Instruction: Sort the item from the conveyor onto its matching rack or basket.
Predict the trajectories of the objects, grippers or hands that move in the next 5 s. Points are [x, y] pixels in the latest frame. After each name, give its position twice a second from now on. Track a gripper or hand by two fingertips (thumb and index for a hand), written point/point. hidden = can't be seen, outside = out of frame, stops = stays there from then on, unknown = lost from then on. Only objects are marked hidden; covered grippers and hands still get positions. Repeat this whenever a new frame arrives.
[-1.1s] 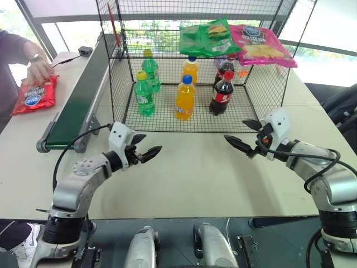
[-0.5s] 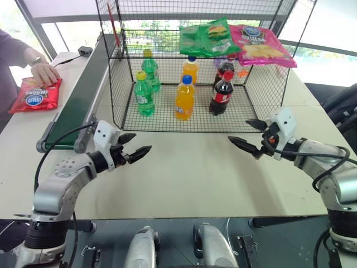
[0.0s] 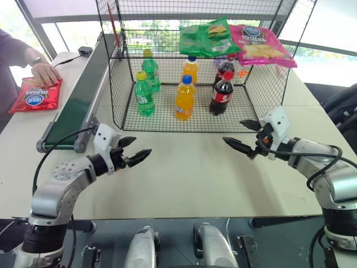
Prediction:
red chip bag: [38, 95] [36, 96] [48, 48] [75, 26] [99, 39] [96, 44] [88, 56] [80, 69] [74, 86] [69, 105] [74, 103]
left gripper: [137, 138]/[152, 150] [137, 137]/[152, 149] [138, 137]/[153, 150] [138, 136]/[153, 149] [138, 136]/[153, 149] [128, 136]/[145, 148] [83, 134]/[103, 147] [51, 113]/[62, 136] [49, 101]/[54, 124] [57, 106]/[61, 123] [65, 109]/[66, 114]
right gripper: [239, 122]/[223, 138] [240, 121]/[223, 137] [241, 122]/[224, 138] [241, 121]/[224, 137] [241, 121]/[224, 137] [242, 122]/[226, 138] [240, 120]/[227, 142] [219, 121]/[208, 145] [214, 123]/[203, 147] [218, 122]/[206, 146] [221, 120]/[208, 143]
human hand: [36, 80]/[44, 87] [31, 80]/[40, 86] [36, 39]/[46, 36] [66, 14]/[78, 11] [93, 23]/[104, 22] [82, 38]/[90, 36] [4, 110]/[11, 114] outside outside [0, 124]/[2, 131] [0, 125]/[2, 131]

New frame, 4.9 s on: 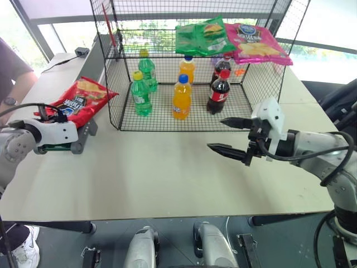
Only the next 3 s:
red chip bag: [76, 104] [68, 99] [51, 73] [41, 30] [102, 40] [133, 39] [143, 30]
left gripper: [67, 111]/[68, 115] [55, 104]/[57, 108] [35, 75]/[37, 80] [14, 39]/[17, 44] [77, 46]/[79, 50] [119, 44]/[121, 48] [143, 33]/[145, 37]
right gripper: [220, 121]/[207, 145] [227, 114]/[214, 138] [242, 94]/[228, 119] [247, 88]/[233, 114] [264, 78]/[248, 104] [275, 76]/[256, 102] [287, 73]/[262, 98]

